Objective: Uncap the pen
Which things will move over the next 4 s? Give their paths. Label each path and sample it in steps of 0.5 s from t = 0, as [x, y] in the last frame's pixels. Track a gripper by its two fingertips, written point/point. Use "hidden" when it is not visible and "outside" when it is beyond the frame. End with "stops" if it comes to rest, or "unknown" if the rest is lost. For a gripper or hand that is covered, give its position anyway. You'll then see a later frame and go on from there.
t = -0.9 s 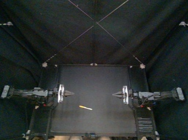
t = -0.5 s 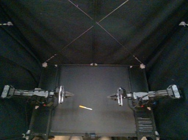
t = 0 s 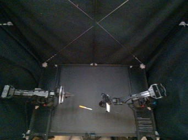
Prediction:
white pen with orange cap: [86, 108] [86, 108] [86, 108] [86, 107] [85, 104] [84, 101] [84, 98] [83, 97] [83, 96]
left gripper: [74, 95]/[74, 96] [74, 95]/[74, 96] [74, 95]/[74, 96] [74, 95]/[74, 96] [75, 94]/[75, 97] [76, 92]/[76, 98] [77, 91]/[76, 98] [77, 91]/[77, 98] [78, 92]/[78, 97]
right gripper: [99, 103]/[99, 106] [93, 106]/[93, 111] [89, 107]/[89, 111] [88, 107]/[88, 109] [88, 104]/[88, 105] [88, 100]/[88, 102] [88, 97]/[88, 99] [88, 97]/[88, 98] [87, 96]/[87, 97]

